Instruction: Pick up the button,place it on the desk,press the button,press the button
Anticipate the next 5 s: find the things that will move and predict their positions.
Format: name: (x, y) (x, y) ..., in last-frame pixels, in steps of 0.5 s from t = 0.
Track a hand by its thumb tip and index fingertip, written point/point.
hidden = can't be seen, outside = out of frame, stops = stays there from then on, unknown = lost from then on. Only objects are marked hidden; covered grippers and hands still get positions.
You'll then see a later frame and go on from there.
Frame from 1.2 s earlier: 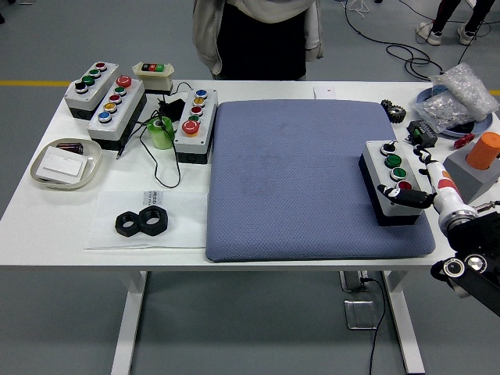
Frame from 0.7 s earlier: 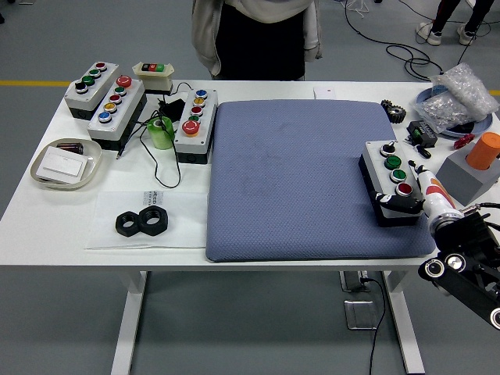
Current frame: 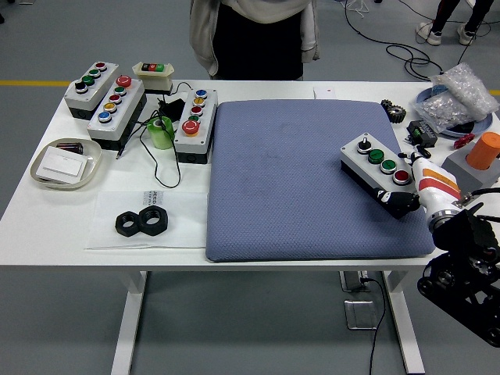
grey button box with selector switch, two green buttons and a red button: (380, 174) (361, 170) (315, 189) (296, 204) (301, 205) (307, 206) stops
white and black robot hand: (377, 192)/(400, 155) (360, 184)/(380, 152) (317, 201)/(325, 168) (303, 215)/(302, 180) (315, 216)/(310, 175) (328, 211)/(317, 151) (350, 190)/(346, 127) (352, 198)/(337, 184) (350, 206)/(336, 192) (347, 205)/(333, 191) (340, 200)/(323, 187)

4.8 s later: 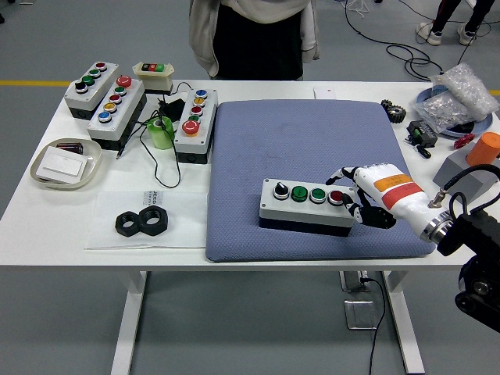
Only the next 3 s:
grey button box with selector switch, two green buttons and a red button: (307, 207) (307, 207) (307, 208) (307, 207) (309, 203) (332, 186) (391, 177)
white and black robot hand: (344, 196)/(327, 184) (334, 206)/(319, 193) (340, 194)/(325, 176) (384, 147)/(382, 120) (457, 108)/(476, 74) (484, 128)/(490, 105) (486, 130)/(495, 105)
human hand: outside outside outside outside (336, 156)/(315, 175) (348, 164)/(351, 200) (411, 155)/(389, 184)

